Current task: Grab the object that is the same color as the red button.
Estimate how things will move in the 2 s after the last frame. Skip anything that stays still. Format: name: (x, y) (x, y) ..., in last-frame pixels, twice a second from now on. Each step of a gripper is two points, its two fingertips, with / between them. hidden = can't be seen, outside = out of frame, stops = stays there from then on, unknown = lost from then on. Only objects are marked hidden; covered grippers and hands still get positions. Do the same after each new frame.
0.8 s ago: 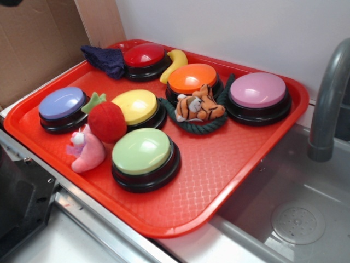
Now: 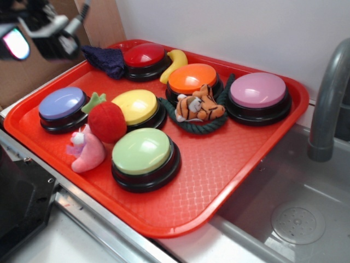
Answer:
red plush fruit with green leaves: (105, 119) (105, 119) (103, 120) (99, 118) (100, 111)
pink plush toy: (87, 150) (87, 150) (86, 151) (82, 151) (80, 149)
robot's right gripper: (29, 57)/(68, 56) (78, 110)/(124, 103) (86, 132)/(130, 121) (90, 127)/(120, 119) (94, 118)/(118, 116)

